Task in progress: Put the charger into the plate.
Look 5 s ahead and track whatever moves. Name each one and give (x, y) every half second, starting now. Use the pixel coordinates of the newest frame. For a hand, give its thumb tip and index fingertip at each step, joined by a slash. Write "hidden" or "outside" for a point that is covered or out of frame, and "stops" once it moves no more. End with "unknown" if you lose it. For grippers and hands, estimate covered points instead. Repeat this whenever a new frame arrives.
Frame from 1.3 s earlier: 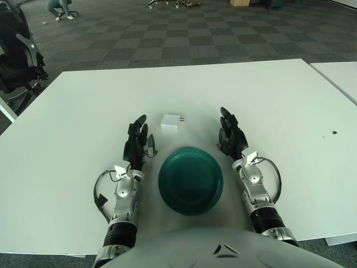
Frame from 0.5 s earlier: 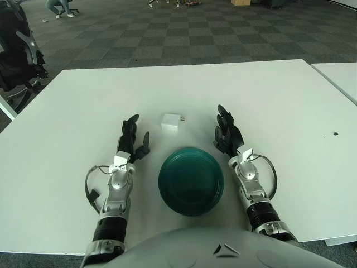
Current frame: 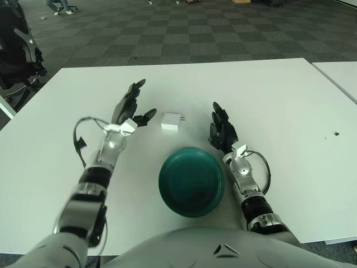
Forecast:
white charger: (171, 122) (171, 122) (171, 122) (171, 122) (171, 122) (171, 122) (171, 122) (174, 118) (175, 118) (175, 119) (178, 118)
left robot hand: (156, 109)/(145, 80) (157, 117)/(156, 87) (159, 124)/(167, 94) (161, 131)/(178, 102) (166, 133)/(181, 103) (172, 135)/(185, 105) (176, 135)/(187, 106) (178, 129)/(182, 106) (175, 128)/(181, 108) (173, 129)/(182, 108) (171, 130)/(183, 108)
right robot hand: (212, 124)/(214, 103) (209, 122)/(211, 102) (206, 121)/(209, 101) (203, 119)/(206, 100) (203, 119)/(207, 100) (204, 119)/(207, 99) (206, 119)/(209, 99) (213, 122)/(216, 102) (237, 131)/(242, 109) (273, 140)/(279, 120) (293, 139)/(300, 121)

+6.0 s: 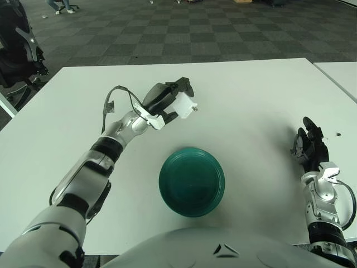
white charger: (184, 105) (182, 136) (180, 167) (185, 169) (191, 170) (195, 167) (198, 164) stops
green plate: (191, 182) (191, 182) (191, 182) (197, 177) (203, 171) (205, 167) (206, 163) stops
left robot hand: (176, 114)/(192, 95) (172, 143)/(193, 128) (168, 171)/(193, 160) (175, 175)/(197, 159) (181, 178)/(201, 159) (183, 183)/(204, 153) (183, 188)/(207, 146) (182, 178)/(200, 125) (166, 159)/(170, 115) (147, 140)/(135, 108) (153, 143)/(141, 114)
right robot hand: (297, 135)/(305, 118) (297, 135)/(305, 118) (296, 136)/(305, 118) (276, 138)/(282, 118) (256, 141)/(259, 117) (249, 140)/(251, 116) (246, 139)/(246, 115) (244, 138)/(245, 115) (244, 137)/(244, 114) (243, 136)/(244, 113) (241, 133)/(242, 111)

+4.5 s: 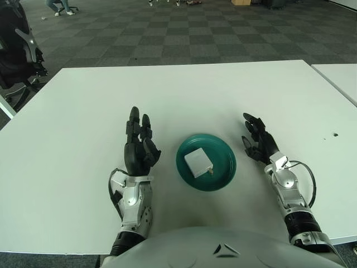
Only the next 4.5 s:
left robot hand: (147, 140)/(135, 108) (153, 143)/(141, 114) (161, 137)/(147, 109) (166, 137)/(153, 107) (165, 135)/(153, 107) (162, 135)/(151, 109) (159, 135)/(149, 109) (159, 138)/(148, 110) (160, 141)/(149, 114) (160, 141)/(150, 115)
right robot hand: (243, 136)/(244, 113) (241, 133)/(242, 111) (238, 131)/(240, 108) (236, 126)/(241, 97) (236, 124)/(241, 94) (237, 125)/(243, 92) (237, 128)/(241, 95) (235, 137)/(235, 110) (234, 134)/(237, 115) (232, 131)/(237, 115)

